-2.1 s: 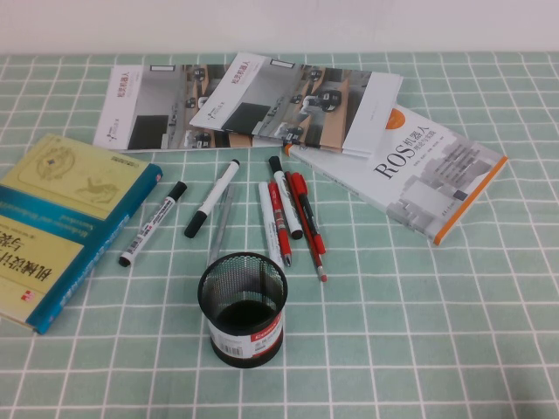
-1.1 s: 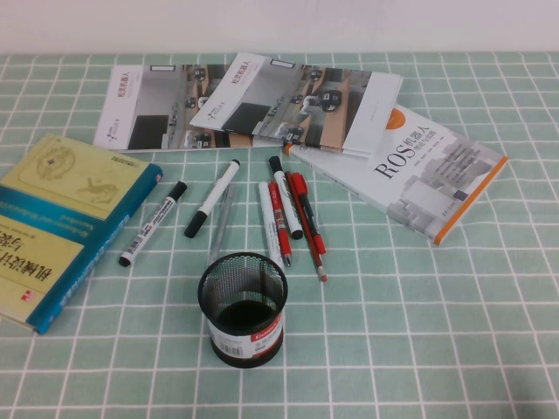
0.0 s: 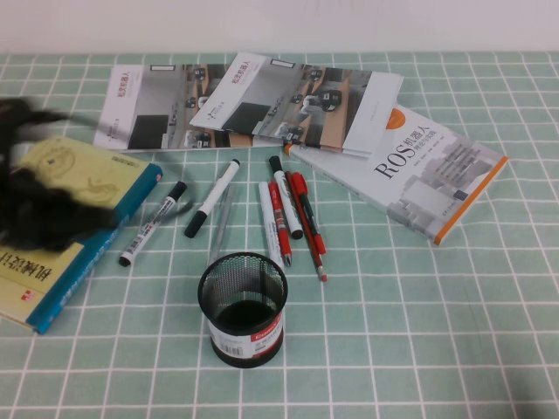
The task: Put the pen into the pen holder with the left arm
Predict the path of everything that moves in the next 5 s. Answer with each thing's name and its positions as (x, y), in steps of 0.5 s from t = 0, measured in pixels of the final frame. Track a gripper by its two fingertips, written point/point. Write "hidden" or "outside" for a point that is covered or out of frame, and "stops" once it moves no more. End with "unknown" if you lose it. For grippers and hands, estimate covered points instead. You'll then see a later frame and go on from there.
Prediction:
white marker with black cap: (153, 223) (153, 223) (153, 223) (153, 224) (154, 210) (147, 150) (131, 138) (169, 163) (164, 166) (202, 188) (239, 210)
black robot gripper: (117, 220)/(79, 206) (141, 218)/(102, 209) (165, 217)/(125, 211) (180, 219)/(145, 214) (165, 217)/(149, 205) (168, 176)/(151, 150) (145, 229)/(144, 161) (173, 253)/(183, 181) (179, 248)/(176, 185) (213, 268)/(212, 204) (247, 288)/(249, 224)

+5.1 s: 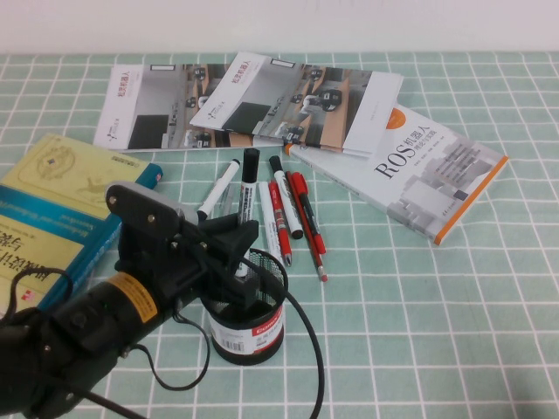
white marker with black cap: (246, 215) (254, 223) (252, 310) (260, 299) stops
black robot gripper: (254, 292)/(256, 228) (260, 301)/(264, 236) (252, 223)/(218, 206) (108, 314)/(110, 190) outside outside outside outside outside outside outside

